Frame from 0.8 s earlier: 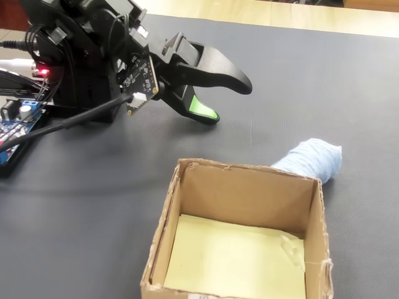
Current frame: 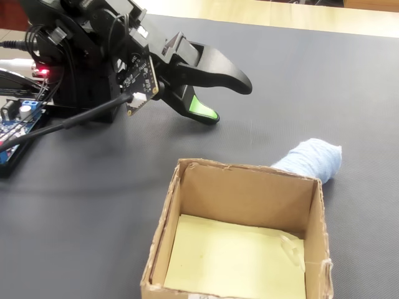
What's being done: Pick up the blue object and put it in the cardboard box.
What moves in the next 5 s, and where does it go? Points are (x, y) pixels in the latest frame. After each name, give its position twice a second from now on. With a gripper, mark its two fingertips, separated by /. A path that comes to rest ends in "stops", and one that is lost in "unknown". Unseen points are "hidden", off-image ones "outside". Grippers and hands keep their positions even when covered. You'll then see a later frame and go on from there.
light blue yarn spool: (305, 167) (305, 167) (305, 167) (305, 167) (305, 167) (305, 167) (321, 178) (329, 187) (325, 167) (308, 153) (271, 232)
gripper: (246, 107)/(222, 121) (246, 107)/(222, 121) (246, 107)/(222, 121) (254, 99)/(231, 115) (278, 80)/(255, 101) (318, 100)/(284, 111) (351, 161)/(313, 159) (349, 189)/(324, 186) (344, 169)/(327, 172) (374, 115)/(358, 128) (284, 191)/(268, 194)

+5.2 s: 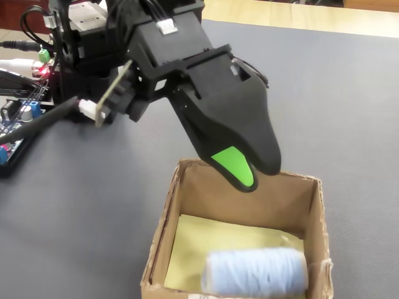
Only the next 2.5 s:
light blue yarn spool: (254, 273) (248, 243) (245, 232) stops
gripper: (283, 184)/(264, 190) (318, 117)/(291, 139) (301, 76)/(277, 101) (261, 87)/(240, 107) (247, 104)/(223, 119) (247, 105)/(223, 120)

